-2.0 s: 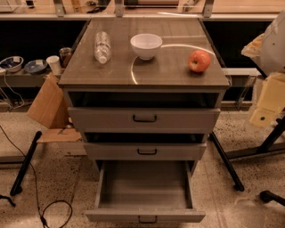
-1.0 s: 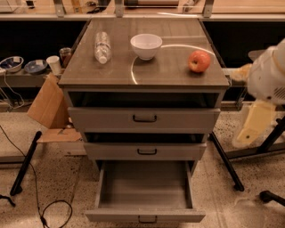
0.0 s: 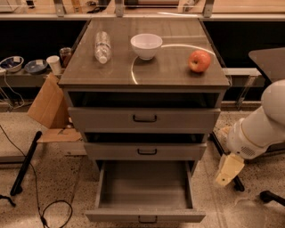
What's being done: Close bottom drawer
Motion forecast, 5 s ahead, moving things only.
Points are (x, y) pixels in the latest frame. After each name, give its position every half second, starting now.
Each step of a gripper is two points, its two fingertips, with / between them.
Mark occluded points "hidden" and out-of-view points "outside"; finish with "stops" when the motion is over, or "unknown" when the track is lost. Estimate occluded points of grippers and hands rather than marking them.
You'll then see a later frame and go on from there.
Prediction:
robot gripper with yellow fingers: (220, 131)/(218, 184) (213, 153)/(211, 203) (208, 172)/(204, 225) (207, 174)/(202, 226) (204, 183)/(199, 226) (201, 204)/(196, 226) (196, 216)/(191, 226) (190, 223)/(187, 226) (184, 226)/(182, 226) (179, 226)/(178, 226) (176, 226)/(175, 226)

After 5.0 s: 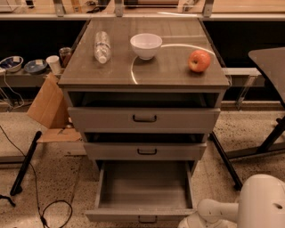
grey drawer with black handle: (146, 192) (146, 192) (146, 192) (146, 192) (146, 190) (145, 186) (145, 183) (145, 181) (145, 179) (145, 178) (145, 176)
robot gripper with yellow fingers: (176, 226)/(175, 226) (173, 226)/(174, 226) (168, 223)/(171, 226) (163, 220)/(166, 226) (160, 216)/(161, 220) (158, 210)/(159, 214) (157, 204)/(158, 208) (160, 201)/(161, 206) (164, 197)/(166, 202) (167, 194)/(168, 199) (166, 191)/(167, 196)

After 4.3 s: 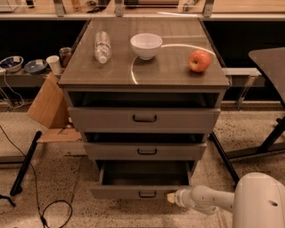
grey drawer with black handle: (145, 178) (145, 176) (145, 175) (145, 173) (145, 172) (145, 171) (145, 170) stops
robot gripper with yellow fingers: (167, 195)/(169, 200) (166, 192)/(167, 197) (165, 189)/(166, 194) (163, 186)/(164, 191) (161, 183)/(162, 188) (159, 181)/(160, 185) (156, 178)/(158, 183) (155, 175)/(156, 180) (154, 173)/(155, 178) (157, 175)/(158, 179) (159, 176)/(160, 180)

